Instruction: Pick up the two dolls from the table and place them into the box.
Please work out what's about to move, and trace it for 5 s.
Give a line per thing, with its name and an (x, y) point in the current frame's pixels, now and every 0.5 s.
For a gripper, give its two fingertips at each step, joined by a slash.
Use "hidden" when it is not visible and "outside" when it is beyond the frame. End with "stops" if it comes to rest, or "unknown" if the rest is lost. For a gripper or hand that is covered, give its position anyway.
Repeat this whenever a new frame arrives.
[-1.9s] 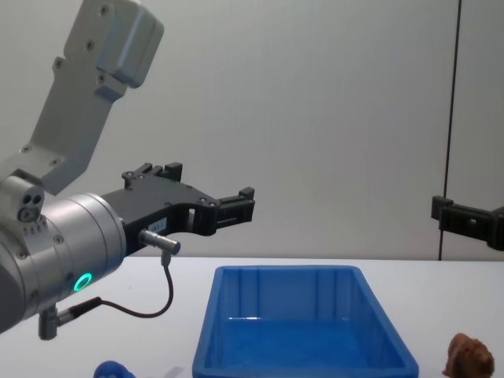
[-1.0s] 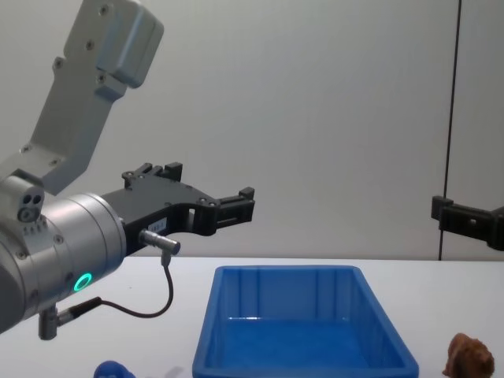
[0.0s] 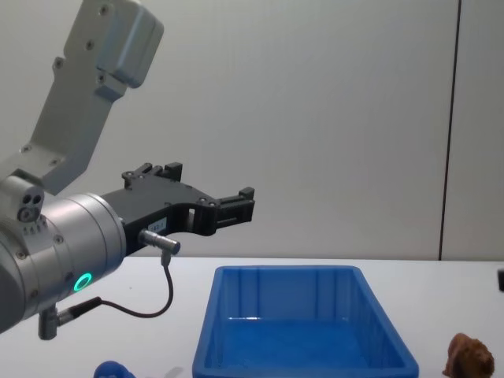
pink toy pig: hidden hidden hidden hidden hidden hidden (502, 255) (426, 239) (347, 312) (313, 361) (300, 368)
right gripper: (502, 280)/(502, 254) outside outside outside outside outside (499, 276)/(502, 261) (418, 259)/(442, 244) (339, 260)/(375, 244) (324, 264)/(375, 242) (352, 269)/(415, 244)

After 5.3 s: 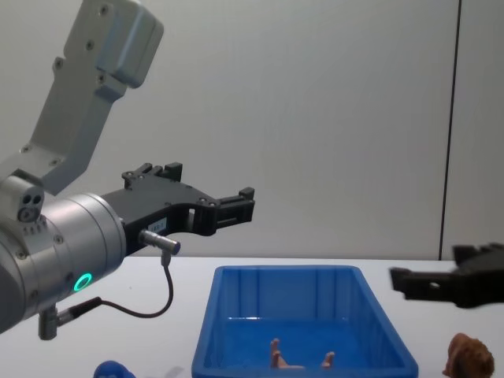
pink toy pig: (300, 368) (300, 368) (300, 368) (300, 368) (300, 368) (300, 368) (300, 368) (300, 368) (288, 366) (273, 366) (269, 367)
brown toy lion: (469, 364) (469, 364) (469, 364) (469, 364) (464, 342) (456, 304) (448, 267) (395, 247) (358, 305) (326, 354) (312, 359)
right gripper: (395, 279)/(458, 255) (452, 326)/(502, 301) (458, 376)/(502, 352) (456, 376)/(502, 360) (451, 355)/(496, 341) (443, 318)/(483, 304) (435, 280)/(470, 267) (381, 259)/(420, 245) (339, 256)/(391, 238) (359, 252)/(419, 229) (400, 248)/(460, 223)

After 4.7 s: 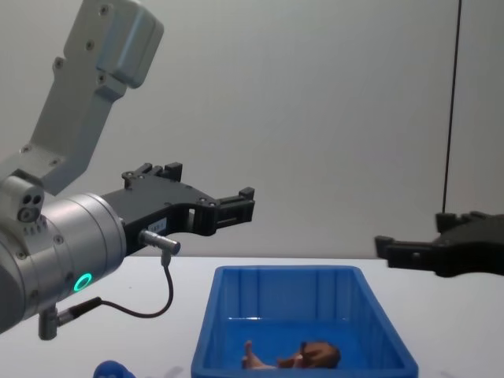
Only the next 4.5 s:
blue toy figure: (114, 376) (114, 376) (114, 376) (114, 376) hidden hidden (114, 376) (121, 349) (128, 321) (200, 254)
left gripper: (176, 171)/(249, 196) (174, 172)/(247, 198) (125, 189)/(199, 217) (82, 246)/(157, 272) (75, 309)/(145, 337) (83, 342)/(144, 362) (94, 367)/(145, 376) (104, 341)/(147, 355) (113, 316)/(150, 332) (185, 248)/(222, 266)
right gripper: (380, 246)/(440, 223) (414, 250)/(473, 224) (424, 250)/(482, 224) (428, 250)/(486, 224) stops

